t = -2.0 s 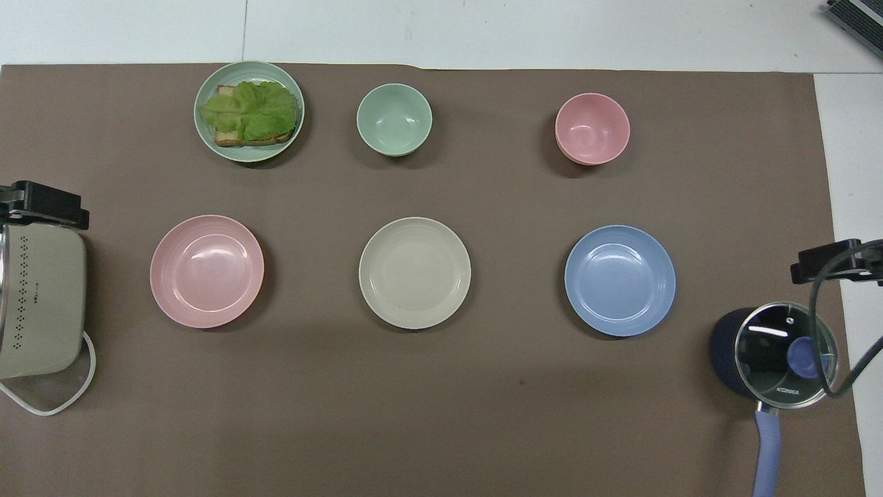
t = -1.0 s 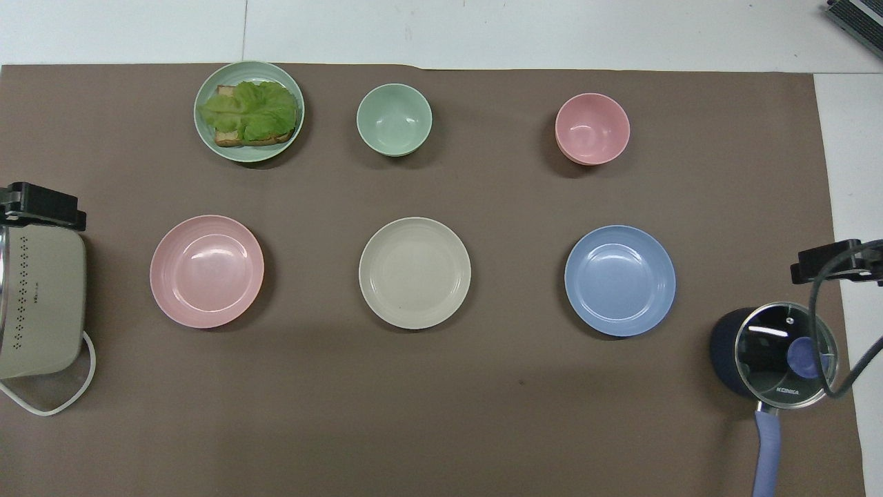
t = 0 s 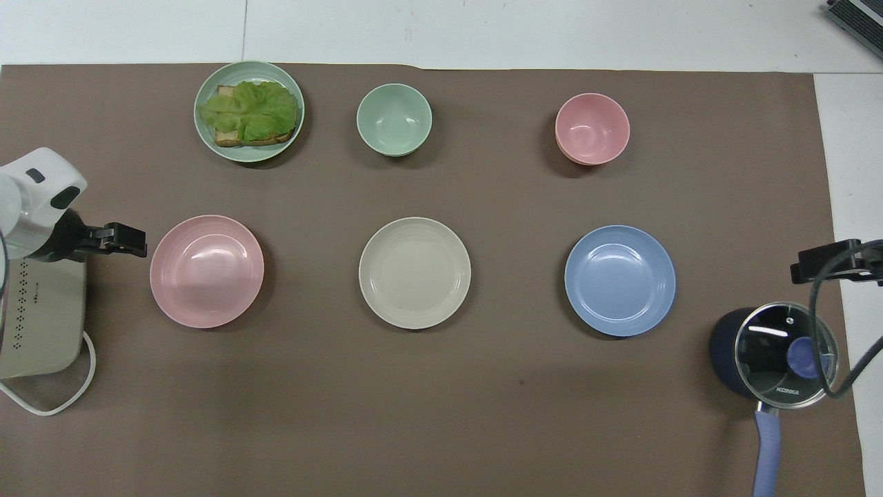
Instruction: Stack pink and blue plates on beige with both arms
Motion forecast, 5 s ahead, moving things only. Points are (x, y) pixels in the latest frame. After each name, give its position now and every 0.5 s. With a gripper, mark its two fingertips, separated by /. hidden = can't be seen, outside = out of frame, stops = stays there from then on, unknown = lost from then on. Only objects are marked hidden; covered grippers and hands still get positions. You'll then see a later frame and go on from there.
pink plate: (207, 271) (207, 271) (207, 272) (208, 277) (222, 264) (288, 252) (350, 247) (418, 268) (422, 277) (417, 274) (415, 273)
robot's left gripper: (156, 248)/(101, 253) (168, 265)/(117, 271) (161, 274)/(137, 276) (152, 286)/(148, 287) (152, 273)/(150, 274) (229, 265)/(227, 266) (308, 262)/(306, 263) (362, 283)/(359, 284) (367, 290)/(364, 291) (377, 286)/(355, 294) (373, 259)/(326, 277)

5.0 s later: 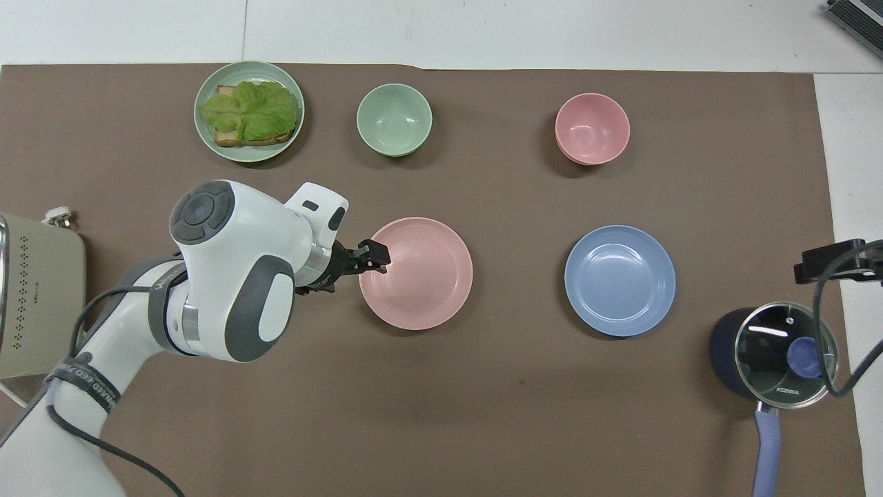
blue plate: (620, 280) (620, 280) (620, 280) (620, 280) (620, 280) (620, 280) (623, 282) (632, 271) (546, 251) (458, 256) (425, 261)
robot's left gripper: (374, 260)/(327, 278) (287, 214)/(232, 229) (172, 199)/(108, 209) (110, 199)/(40, 206) (82, 207)/(4, 211) (81, 232)/(3, 238) stops
robot's right gripper: outside/(803, 274) (858, 270)/(782, 267) (780, 241)/(718, 241) (723, 256)/(672, 261) (711, 271)/(664, 277) (692, 278)/(667, 281) (684, 276)/(681, 276) (699, 239)/(697, 239) (599, 246)/(596, 246) (511, 263)/(509, 263) (472, 274)/(470, 273)

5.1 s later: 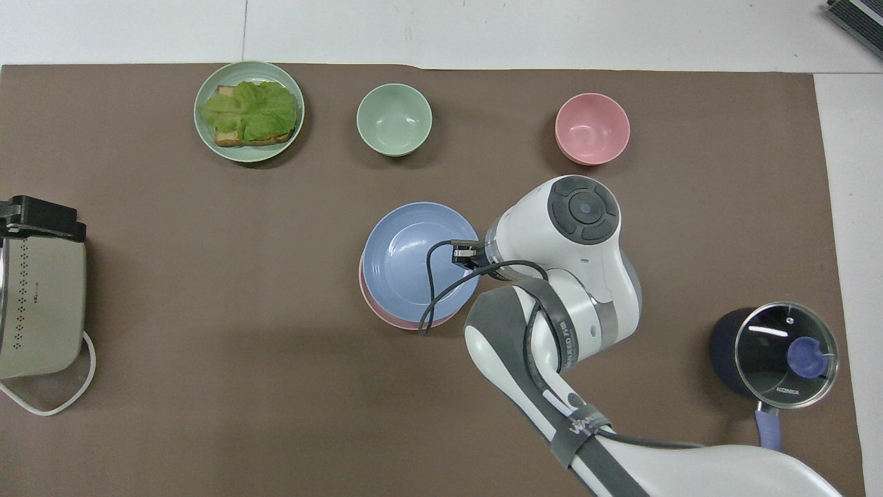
robot's right gripper: (471, 277)/(469, 277) (476, 280)/(474, 280) (481, 280)/(468, 278) (514, 264)/(464, 257) (589, 228)/(532, 220) (680, 221)/(615, 213) (786, 242)/(711, 232) (868, 262)/(787, 244) (862, 255)/(783, 245) (851, 267)/(773, 257) (863, 273)/(782, 269)

